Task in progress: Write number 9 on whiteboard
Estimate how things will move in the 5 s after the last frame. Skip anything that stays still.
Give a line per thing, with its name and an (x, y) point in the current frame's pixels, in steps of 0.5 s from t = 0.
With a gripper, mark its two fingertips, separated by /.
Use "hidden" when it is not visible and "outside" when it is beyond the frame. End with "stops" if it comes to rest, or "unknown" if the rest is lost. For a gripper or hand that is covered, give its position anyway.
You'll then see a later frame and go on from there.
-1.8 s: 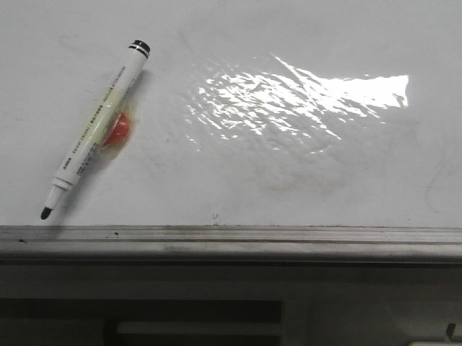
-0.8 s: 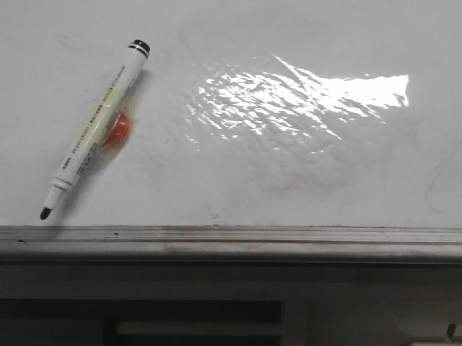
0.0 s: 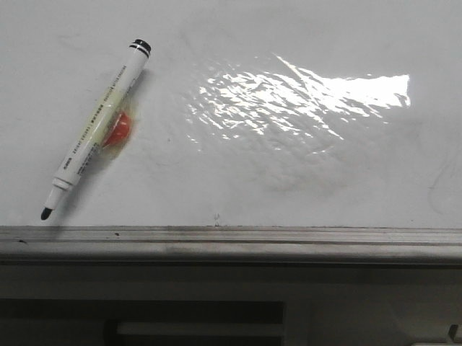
white marker with taped red magnet: (96, 128) (96, 128) (96, 128) (96, 128) (96, 128) (96, 128) (96, 128) (96, 128) (108, 130) (135, 146) (168, 164)
left gripper: outside outside outside outside outside outside (96, 174)/(41, 141) (99, 178)/(63, 155) (104, 173)/(76, 156) (125, 190)/(102, 168) (158, 207)/(143, 173)
right gripper: outside outside outside outside outside outside outside outside outside (411, 92)/(422, 83) (321, 116)/(330, 105)

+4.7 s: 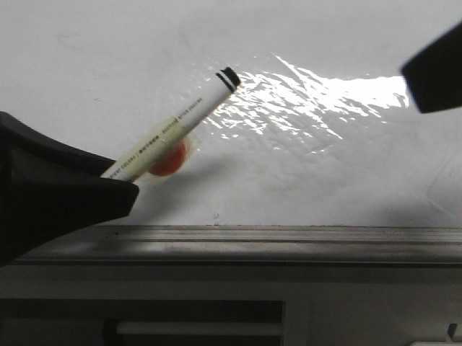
white marker with taped red magnet: (147, 154) (182, 171) (180, 176) (226, 113) (271, 51) (304, 6) (306, 8) (312, 49) (311, 131) (244, 129) (216, 128)
left gripper: (134, 200)/(114, 174) (174, 213)/(162, 173) (174, 220)/(160, 179) outside outside outside outside outside (36, 43)/(22, 21) (180, 157)/(148, 110) (210, 183)/(178, 143)
right gripper: (411, 92)/(422, 83) (260, 133)/(269, 119) (244, 139)/(254, 127) outside outside outside outside outside (332, 91)/(364, 95) (275, 72)/(313, 83) (250, 62)/(292, 79)

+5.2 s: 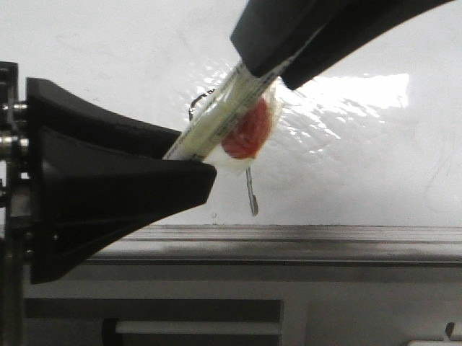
white marker with taped red magnet: (209, 128) (175, 119) (108, 119) (125, 118) (137, 157) (142, 171) stops
left gripper: (211, 185)/(180, 149) (184, 169)/(150, 140) (130, 156)/(96, 120) (147, 155)/(123, 111) (162, 161)/(126, 118) (101, 103)/(70, 98) (38, 47)/(16, 78) outside outside outside outside
right gripper: (245, 59)/(288, 78) (224, 48)/(292, 76) (197, 41)/(309, 83) (201, 48)/(312, 87) (206, 53)/(316, 91) outside outside outside outside outside outside

